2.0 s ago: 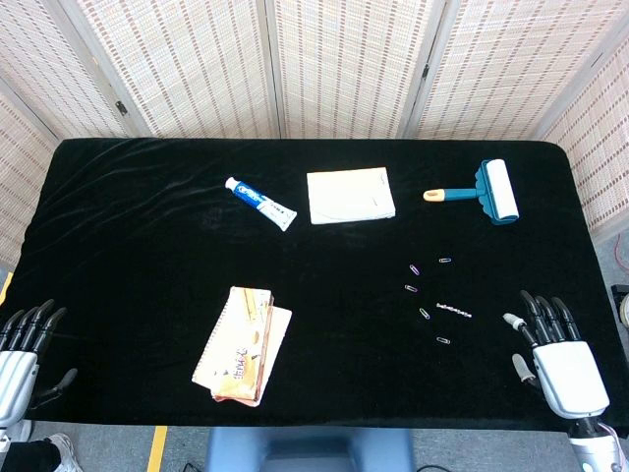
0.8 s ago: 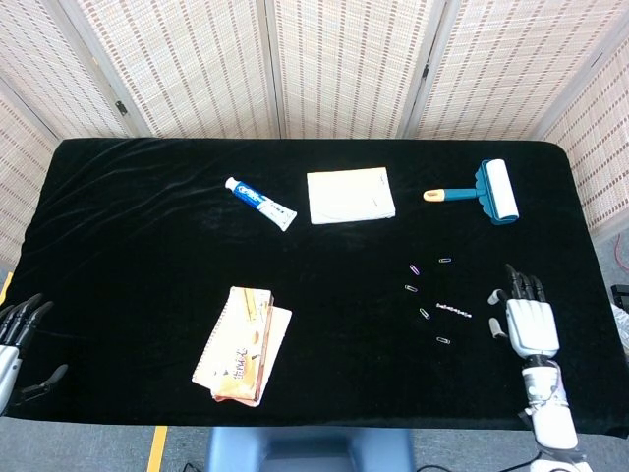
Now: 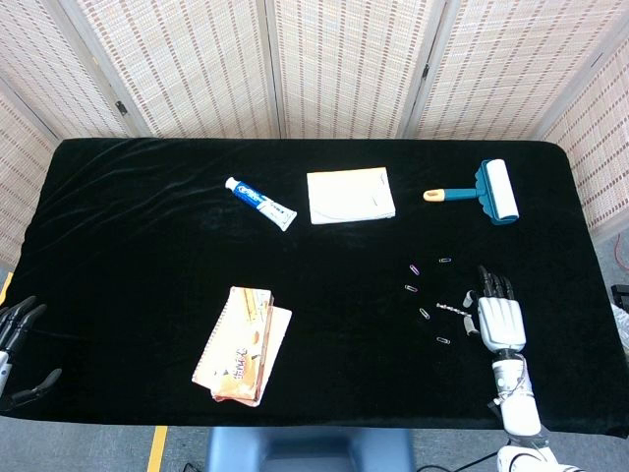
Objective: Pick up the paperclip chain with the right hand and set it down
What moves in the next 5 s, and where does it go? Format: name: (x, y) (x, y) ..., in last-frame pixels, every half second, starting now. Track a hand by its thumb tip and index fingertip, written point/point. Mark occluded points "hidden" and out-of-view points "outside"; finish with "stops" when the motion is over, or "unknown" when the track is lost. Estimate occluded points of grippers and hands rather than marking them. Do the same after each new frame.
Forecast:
silver beaded chain: (454, 310) (454, 310) (454, 310) (456, 308) (457, 303) (455, 297) (445, 303) (443, 312) (445, 315) (473, 339) (467, 335)
silver paperclip: (425, 314) (425, 314) (425, 314) (425, 314) (425, 314) (425, 314) (425, 314) (426, 313) (428, 314) (454, 337) (449, 335)
right robot hand: (467, 318)/(466, 305) (460, 316)/(459, 304) (457, 313)/(456, 306) (458, 311)/(458, 305) (460, 308)/(460, 300) (459, 302)/(459, 294) (449, 307)/(449, 299) (447, 315)/(446, 308) (451, 319)/(449, 311) (479, 343)/(478, 334) (473, 339)/(471, 331)

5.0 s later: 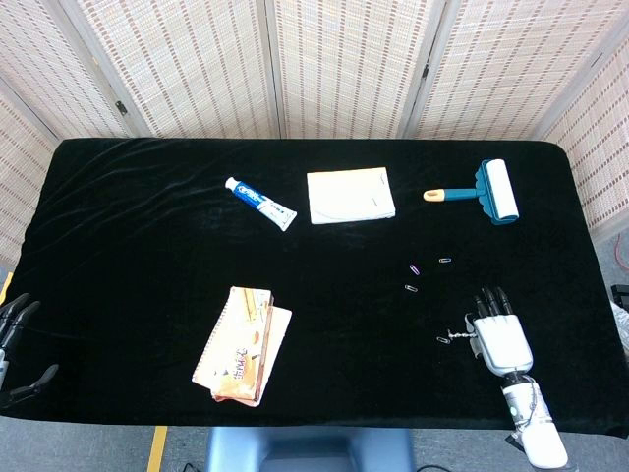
silver beaded chain: (467, 335) (460, 337) (461, 330) (454, 305) (437, 289) (438, 286) (430, 285) (436, 281) (453, 273) (441, 271) (438, 270)
silver paperclip: (449, 335) (443, 337) (444, 329) (437, 305) (421, 290) (422, 287) (415, 288) (421, 282) (437, 274) (426, 272) (422, 271)
silver paperclip: (443, 340) (444, 339) (446, 331) (439, 306) (423, 291) (424, 288) (417, 289) (422, 283) (438, 275) (427, 273) (424, 272)
silver paperclip: (411, 288) (411, 288) (411, 288) (411, 288) (411, 288) (411, 288) (409, 290) (414, 285) (430, 276) (419, 274) (416, 273)
left robot hand: (57, 366)/(39, 302) (59, 367)/(42, 304) (59, 367)/(42, 304) (56, 367)/(40, 303) (51, 367)/(31, 303) (48, 368)/(27, 303) (44, 369)/(23, 304) (44, 369)/(23, 304) (44, 368)/(23, 303) (42, 368)/(19, 303) (39, 369)/(16, 304)
right robot hand: (473, 339)/(471, 331) (466, 341)/(464, 333) (466, 334)/(464, 326) (459, 309)/(457, 302) (441, 293)/(439, 285) (441, 290)/(439, 282) (433, 289)/(431, 281) (439, 285)/(438, 277) (457, 277)/(455, 269) (444, 275)/(442, 267) (441, 274)/(439, 266)

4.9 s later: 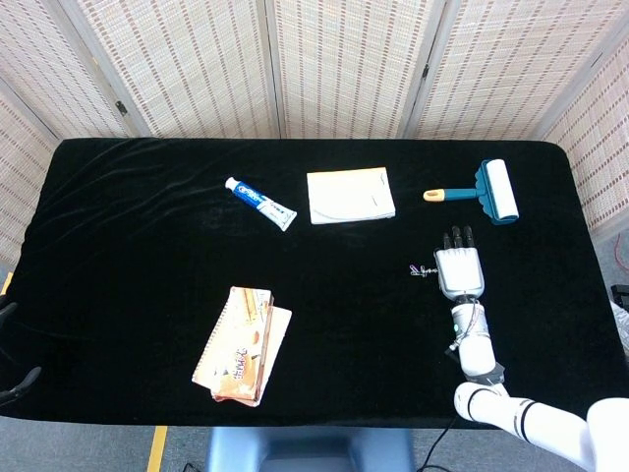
silver beaded chain: (438, 270) (434, 270) (435, 268) (432, 266) (428, 267) (426, 266) (428, 273) (434, 301) (439, 325) (441, 330) (442, 323)
silver paperclip: (423, 271) (419, 271) (419, 269) (417, 267) (412, 267) (411, 266) (412, 273) (417, 301) (421, 324) (424, 331) (427, 333)
silver paperclip: (425, 272) (420, 272) (421, 270) (419, 268) (414, 268) (413, 267) (414, 274) (419, 303) (423, 326) (426, 333) (428, 334)
silver paperclip: (417, 273) (412, 273) (413, 271) (411, 270) (407, 270) (404, 269) (406, 276) (411, 305) (415, 328) (419, 335) (423, 336)
purple paperclip: (415, 269) (412, 269) (412, 267) (411, 265) (409, 266) (409, 264) (410, 271) (415, 299) (419, 322) (422, 329) (425, 332)
right robot hand: (441, 274)/(439, 266) (438, 274)/(436, 266) (438, 272)/(436, 264) (435, 270)/(433, 262) (431, 271)/(429, 263) (429, 270)/(427, 262) (432, 277)/(430, 269) (439, 305)/(437, 297) (444, 329)/(442, 320) (447, 335)/(443, 318) (467, 336)/(453, 287)

